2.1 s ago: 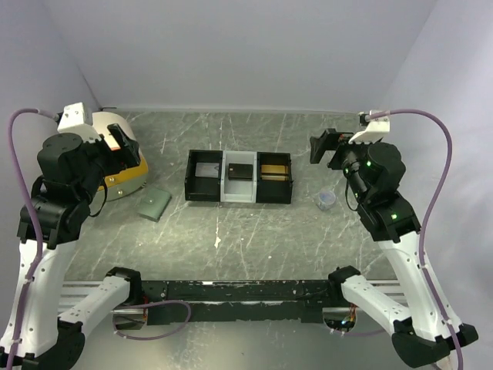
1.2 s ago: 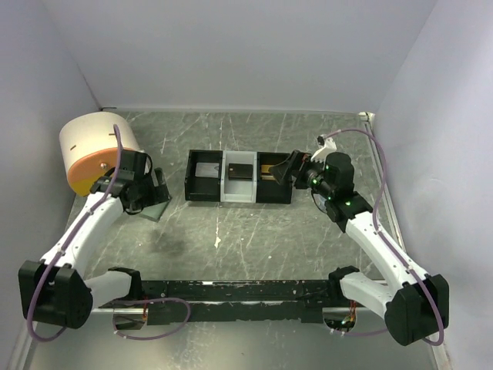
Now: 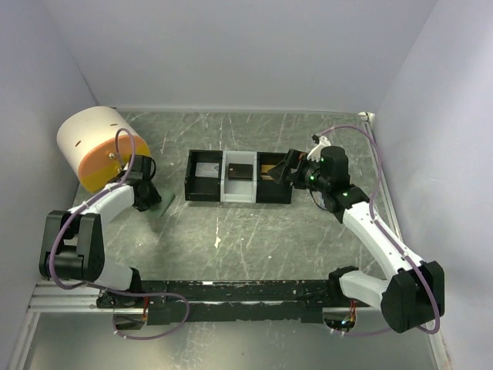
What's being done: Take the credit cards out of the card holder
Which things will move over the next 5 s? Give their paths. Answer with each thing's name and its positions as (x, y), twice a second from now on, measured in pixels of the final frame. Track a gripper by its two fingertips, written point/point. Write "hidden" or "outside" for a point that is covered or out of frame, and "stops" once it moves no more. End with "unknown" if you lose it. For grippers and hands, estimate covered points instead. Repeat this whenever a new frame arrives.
green card holder: (159, 203) (166, 210) (173, 217) (178, 221) (204, 238) (238, 246) (239, 244) (240, 244) (243, 244) stops
robot's left gripper: (151, 208)/(159, 204) (166, 220)/(172, 217) (159, 205)/(178, 197) (165, 221)/(179, 215) (192, 240)/(202, 238) (227, 225)/(245, 231) (207, 248)/(225, 247) (220, 256)/(229, 254) (230, 235)/(237, 234) (222, 228)/(231, 227) (197, 235)/(211, 229)
robot's right gripper: (269, 171)/(289, 176) (269, 172)/(289, 177) (267, 173)/(287, 177) (263, 178)/(281, 181) (259, 201)/(276, 205) (261, 211)/(279, 214) (252, 235)/(264, 234) (248, 238)/(255, 237) (250, 256)/(258, 256) (248, 233)/(256, 232) (240, 240)/(247, 236)

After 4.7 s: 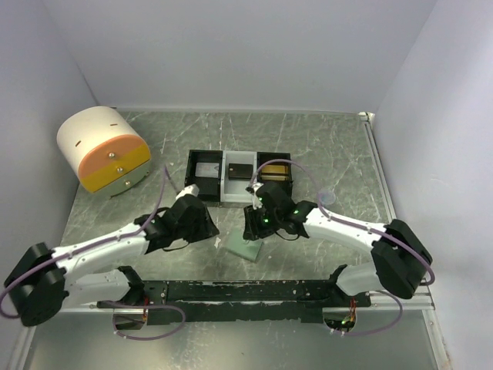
robot's left gripper: (207, 234)/(219, 231) (195, 235)/(211, 229) (193, 238)/(211, 231) (206, 241)/(223, 237) (222, 249)/(236, 247) (228, 247)/(239, 245) (228, 246)/(239, 245) (227, 246)/(239, 245) (221, 241)/(238, 238) (208, 232)/(229, 227) (217, 241)/(236, 236)
robot's right gripper: (244, 237)/(250, 235) (238, 242)/(246, 237) (241, 239)/(246, 236) (244, 236)/(247, 235) (246, 234)/(247, 234) (255, 229)/(256, 228) (257, 229)/(262, 227) (254, 228)/(259, 225) (256, 222)/(257, 222) (251, 225)/(252, 225) (249, 227)/(250, 227)

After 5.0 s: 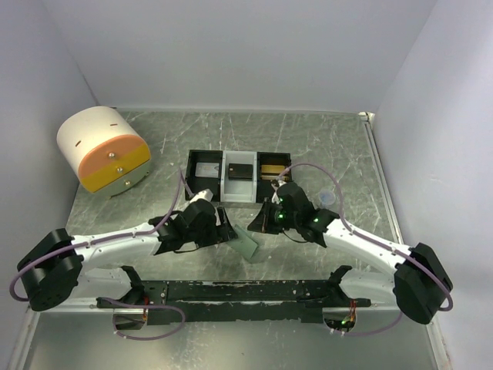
robot's left gripper: (217, 241)/(237, 236) (221, 237)/(240, 231) (208, 238)/(228, 231) (191, 231)/(211, 221) (208, 233)/(227, 227) (225, 235)/(240, 232) (243, 234)/(253, 233) (253, 243)/(264, 242) (250, 248)/(260, 248) (239, 241)/(254, 242) (229, 236)/(245, 237)
robot's right gripper: (249, 228)/(250, 228) (245, 228)/(246, 228) (239, 227)/(240, 227) (233, 223)/(234, 224) (267, 228)/(268, 229) (272, 243)/(273, 243) (273, 245)/(274, 245) (271, 222)/(276, 224) (260, 222)/(262, 223) (264, 242)/(265, 242) (264, 238)/(265, 239)

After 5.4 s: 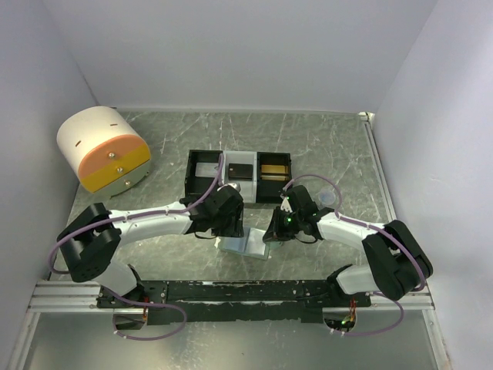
green card holder: (246, 243) (246, 243) (246, 243) (251, 243) (257, 244) stops
robot's left gripper: (229, 234)/(243, 235) (229, 237)/(243, 238) (229, 236)/(243, 237) (231, 239)/(245, 240) (242, 239)/(255, 240) (242, 239)/(255, 240) (235, 239)/(252, 240) (236, 234)/(253, 235) (241, 235)/(257, 237) (241, 232)/(257, 234) (245, 235)/(259, 236)

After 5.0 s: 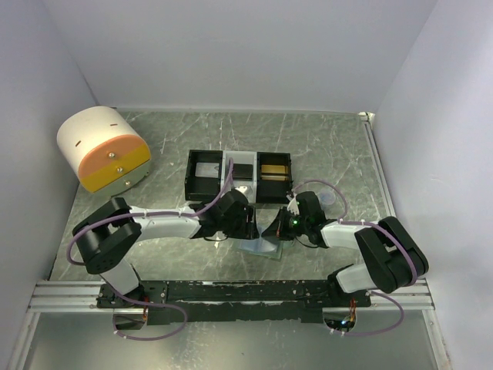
robot's left gripper: (245, 235)/(259, 237) (249, 239)/(260, 241) (260, 237)/(270, 239) (263, 239)/(274, 241) (274, 243)/(285, 247) (271, 249)/(282, 253) (252, 238)/(267, 244) (234, 232)/(248, 233) (222, 230)/(235, 229) (240, 227)/(252, 227) (246, 233)/(257, 232)
robot's right gripper: (264, 235)/(264, 235) (264, 234)/(264, 234) (264, 234)/(265, 234) (278, 223)/(281, 225) (293, 215)/(298, 218) (278, 216)/(281, 217) (267, 241)/(270, 243) (262, 238)/(267, 240) (261, 235)/(262, 236) stops

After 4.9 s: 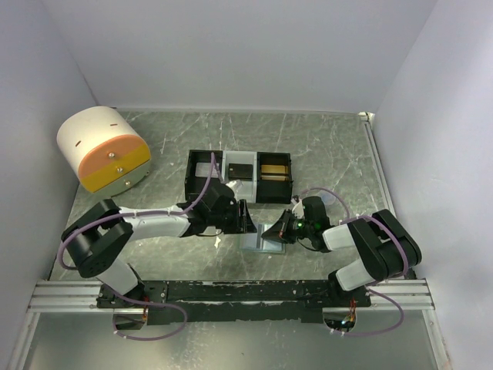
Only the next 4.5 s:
robot's left gripper: (246, 232)/(256, 231) (245, 233)/(256, 233) (245, 234)/(256, 233) (250, 237)/(261, 237) (257, 235)/(264, 235) (267, 239)/(279, 242) (258, 237)/(272, 239) (252, 236)/(268, 237) (259, 237)/(274, 238) (259, 239)/(272, 240)
robot's right gripper: (263, 236)/(264, 237) (263, 236)/(264, 237) (263, 236)/(264, 237) (263, 236)/(264, 237) (265, 229)/(269, 232) (287, 210)/(295, 214) (278, 215)/(285, 217) (272, 229)/(278, 232) (278, 239)/(281, 240) (277, 238)/(281, 239)

